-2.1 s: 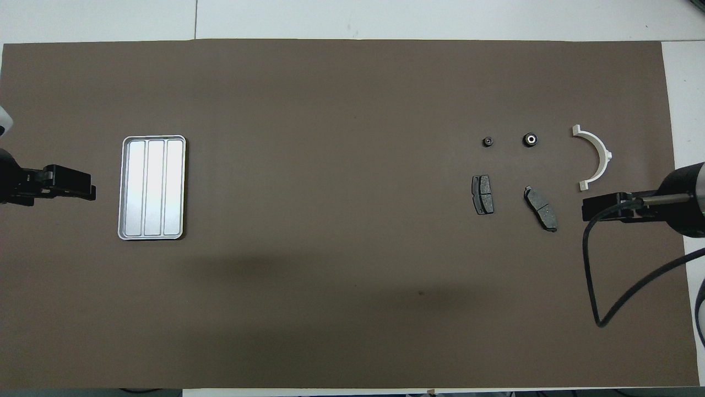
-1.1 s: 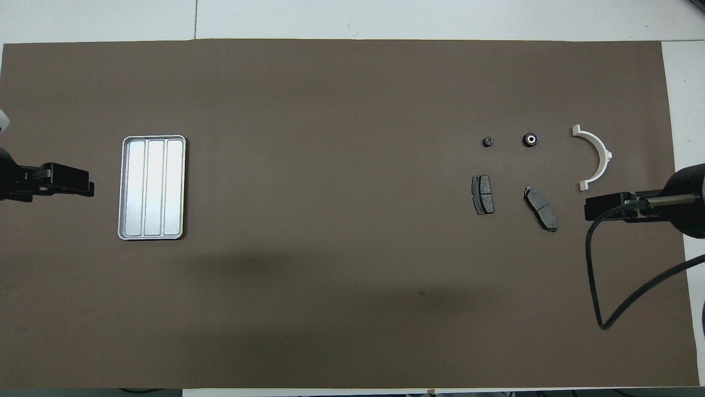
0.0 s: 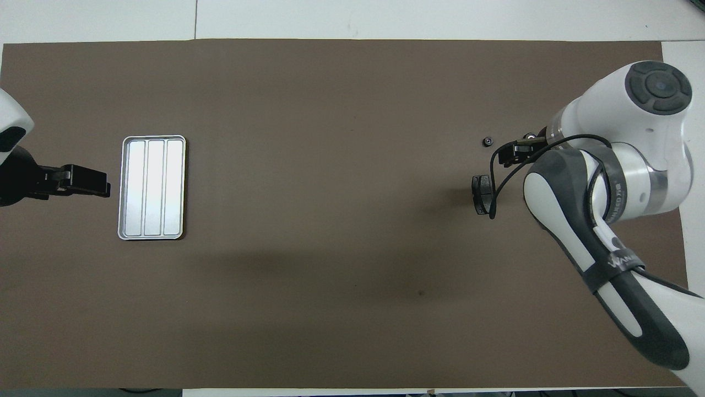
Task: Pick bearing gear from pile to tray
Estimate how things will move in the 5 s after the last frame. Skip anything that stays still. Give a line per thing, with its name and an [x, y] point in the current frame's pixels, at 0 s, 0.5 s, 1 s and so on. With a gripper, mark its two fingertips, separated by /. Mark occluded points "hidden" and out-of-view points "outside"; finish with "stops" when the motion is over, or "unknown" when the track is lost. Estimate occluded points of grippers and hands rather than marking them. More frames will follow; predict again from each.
robot's left gripper: [101, 189]/[43, 192] [105, 189]/[46, 191] [117, 183]/[59, 184] [133, 189]/[76, 187] [134, 185]/[77, 184] [136, 182]/[78, 181] [135, 180]/[77, 178] stops
robot's right gripper: [553, 161]/[508, 163] [526, 151]/[486, 146] [506, 150]/[468, 144] [509, 140]/[475, 133] [511, 143]/[477, 135] [504, 144]/[477, 137] [499, 144]/[489, 142] [502, 149]/[492, 146] [486, 149]/[473, 147] [342, 188]/[332, 180] [317, 206]/[308, 199]

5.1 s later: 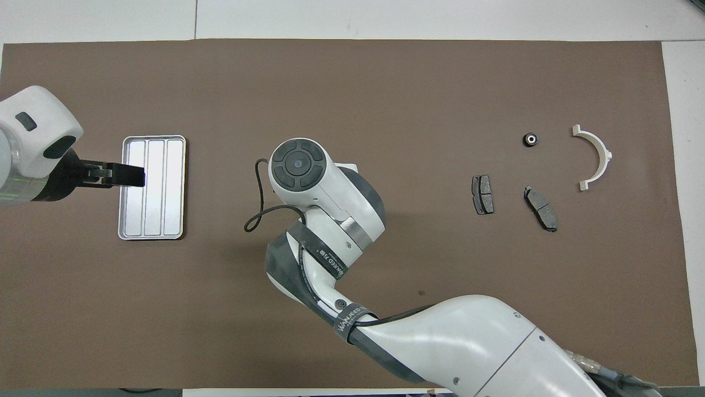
robot's left gripper: [138, 177]/[82, 176] [139, 181]/[83, 180] [139, 183]/[83, 182] [152, 182]/[101, 179] [294, 189]/[251, 187] [315, 182]/[278, 181] [341, 191]/[305, 187] [347, 196]/[311, 192] [342, 204]/[307, 199] [340, 208]/[305, 203] [340, 211]/[307, 206]
robot's right gripper: [316, 206]/[308, 199] [322, 206]/[315, 200] [338, 212]/[320, 197] [402, 172]/[364, 148] [528, 118]/[481, 113] [555, 128]/[513, 123] [551, 136]/[513, 128] [552, 143]/[515, 134] [542, 141]/[523, 137] [543, 142]/[529, 139] [568, 136]/[550, 135]

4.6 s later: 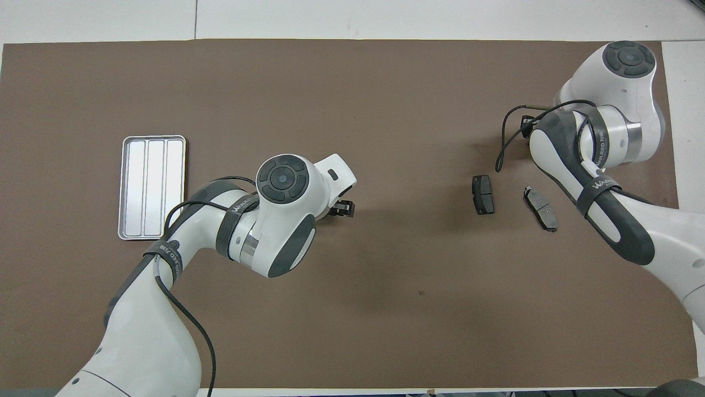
small black bearing gear: hidden hidden hidden hidden hidden [205, 180] [167, 187] [158, 196] [151, 202] [154, 207] [154, 209]
larger silver-centred bearing gear: hidden hidden [513, 167] [494, 171] [487, 173] [480, 175] hidden hidden hidden hidden [322, 207]
robot's left gripper: [340, 209]/[306, 203] [340, 210]/[306, 205] [337, 208]/[306, 203] [330, 205]/[314, 203] [319, 202]/[309, 201] [208, 177]/[196, 177] [160, 181]/[149, 180] [161, 195]/[151, 194] [151, 198]/[141, 196] [155, 204]/[146, 202] [154, 207]/[145, 204]
robot's right gripper: [545, 144]/[531, 141] [568, 137]/[550, 136] [545, 162]/[525, 158] [502, 178]/[483, 170] [504, 178]/[485, 171] [500, 180]/[481, 172] [389, 205]/[374, 193] [339, 213]/[326, 203] [328, 211]/[318, 202] [328, 210]/[317, 201] [353, 199]/[324, 172]

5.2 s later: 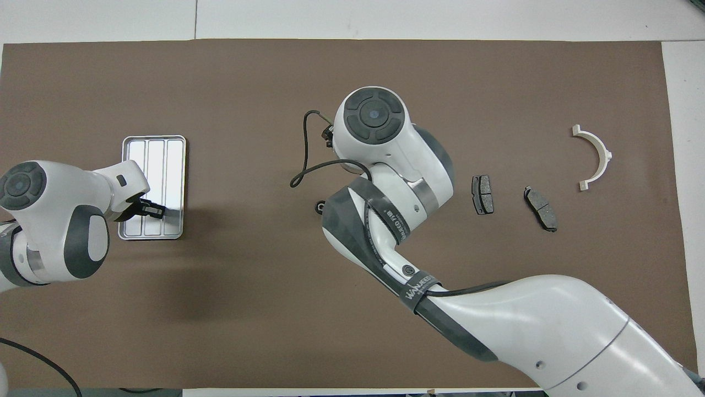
robot's left gripper: [158, 208]/[148, 205] [160, 208]/[147, 205] [161, 211]/[127, 203] [255, 172]/[215, 164] [328, 180]/[293, 174] [329, 184]/[298, 178] [340, 209]/[309, 201] [336, 214]/[305, 207] [335, 210]/[305, 204] [329, 209]/[310, 205] [318, 204]/[304, 201]
robot's right gripper: [368, 178]/[338, 149] [397, 164]/[360, 139] [459, 134]/[415, 127] [538, 128]/[490, 134] [619, 144]/[564, 155] [659, 196]/[594, 203] [656, 212]/[591, 215] [659, 211]/[593, 213] [657, 203]/[591, 205] [654, 182]/[589, 185] [654, 182]/[589, 185]

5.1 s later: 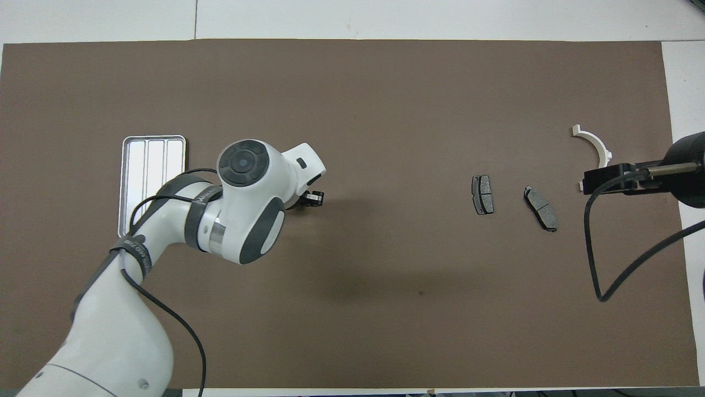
robot's left gripper: [309, 201]/[296, 199] [178, 176]/[162, 174] [160, 171]/[144, 168] [163, 166]/[148, 164] [162, 165]/[148, 161] [157, 165]/[143, 161] [163, 168]/[149, 165] [163, 171]/[142, 166] [121, 174]/[81, 163] [164, 199]/[113, 188] [80, 204]/[26, 196]

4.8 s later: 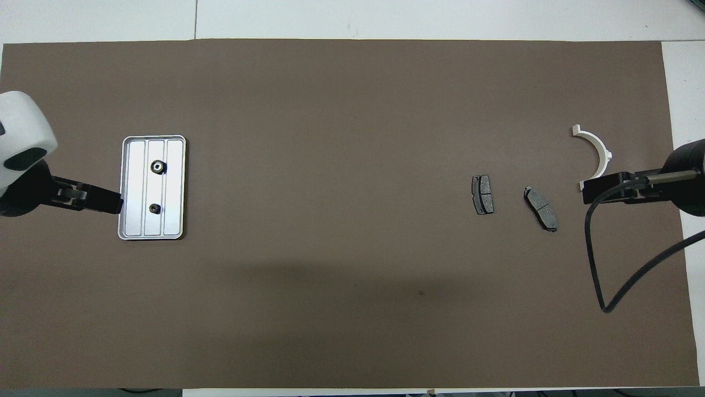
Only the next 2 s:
robot's left gripper: [118, 205]/[63, 196] [61, 205]/[7, 199] [61, 205]/[6, 200] [61, 206]/[6, 202] [64, 201]/[2, 205]

